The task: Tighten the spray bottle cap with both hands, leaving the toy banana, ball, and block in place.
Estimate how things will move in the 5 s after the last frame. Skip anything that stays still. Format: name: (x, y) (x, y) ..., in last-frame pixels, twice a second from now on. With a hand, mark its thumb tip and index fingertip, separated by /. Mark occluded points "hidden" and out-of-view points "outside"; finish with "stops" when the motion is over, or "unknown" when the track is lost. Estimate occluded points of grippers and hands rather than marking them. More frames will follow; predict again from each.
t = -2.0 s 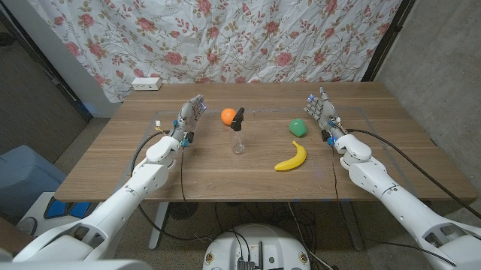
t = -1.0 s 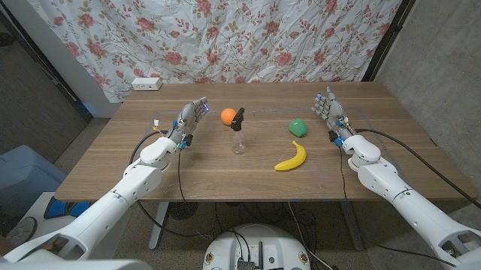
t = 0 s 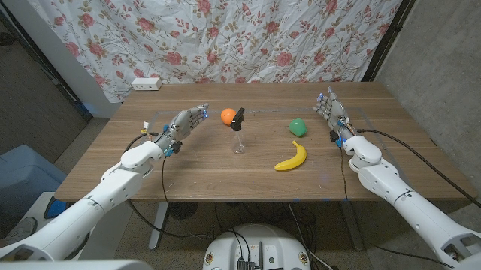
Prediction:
left robot hand: (207, 104)/(206, 113) (208, 106)/(207, 114) (215, 112)/(210, 116) (219, 118)/(213, 119) (219, 134)/(219, 119) (225, 138)/(225, 121) (232, 141)/(232, 124) (235, 141)/(235, 126) (240, 142)/(239, 128) (243, 142)/(243, 130) (244, 140)/(245, 128)
right robot hand: (329, 87)/(320, 95) (328, 87)/(319, 95) (330, 89)/(321, 97) (331, 90)/(321, 98) (331, 92)/(322, 100) (333, 92)/(323, 100) (334, 93)/(324, 101) (338, 93)/(328, 100) stops

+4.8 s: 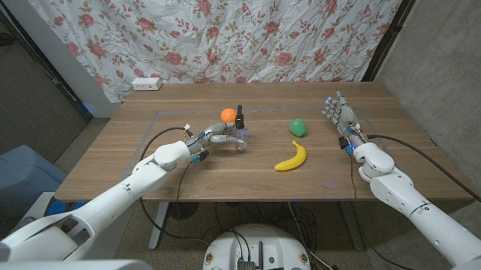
clear spray bottle with black cap: (240, 130) (241, 126) (244, 123) (248, 120) (251, 119) (255, 119) (258, 120) (260, 120) stops
left robot hand: (243, 142)/(244, 130) (245, 137)/(245, 125) (248, 134)/(248, 123) (252, 132)/(251, 120) (256, 130)/(255, 119) (260, 130)/(259, 119) (263, 131)/(262, 120) (265, 132)/(264, 120) stops
right robot hand: (338, 92)/(328, 99) (337, 91)/(327, 98) (335, 86)/(326, 94) (328, 82)/(323, 88) (319, 79)/(318, 80) (310, 84)/(312, 75) (306, 90)/(307, 73) (304, 95)/(302, 74) (300, 99)/(294, 75) (293, 101)/(284, 77) (288, 104)/(278, 81)

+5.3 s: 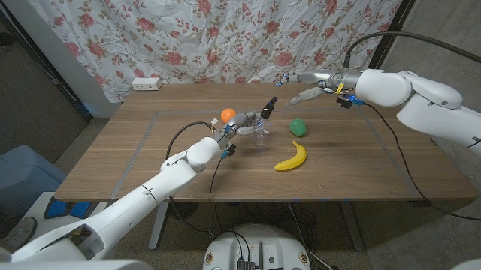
right robot hand: (285, 106)/(276, 84) (279, 109)/(273, 88) (275, 110)/(270, 92) (271, 111)/(268, 94) (268, 112)/(269, 97) (266, 112)/(270, 100) (265, 112)/(273, 104) (264, 111)/(275, 104) (264, 110)/(276, 104) stops

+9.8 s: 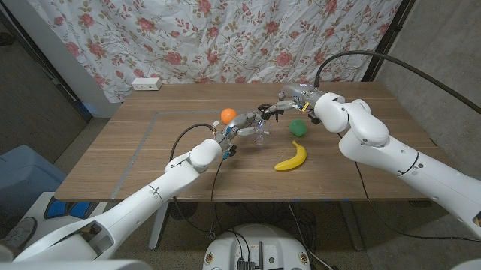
right robot hand: (265, 112)/(279, 106) (264, 110)/(279, 106) (263, 108)/(279, 107) (263, 107)/(279, 108) (263, 106)/(279, 109) (264, 105)/(279, 110) (266, 104)/(279, 110) (263, 98)/(278, 109) (262, 94)/(279, 104) (266, 95)/(281, 99) (271, 96)/(279, 93)

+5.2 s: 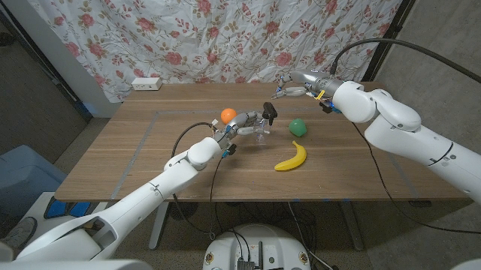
right robot hand: (272, 97)/(278, 92) (276, 101)/(275, 89) (280, 103)/(274, 89) (282, 105)/(273, 88) (284, 107)/(272, 90) (284, 111)/(270, 94) (282, 114)/(267, 96) (280, 116)/(266, 99) (281, 117)/(267, 102) (281, 117)/(268, 105) (281, 117)/(270, 106)

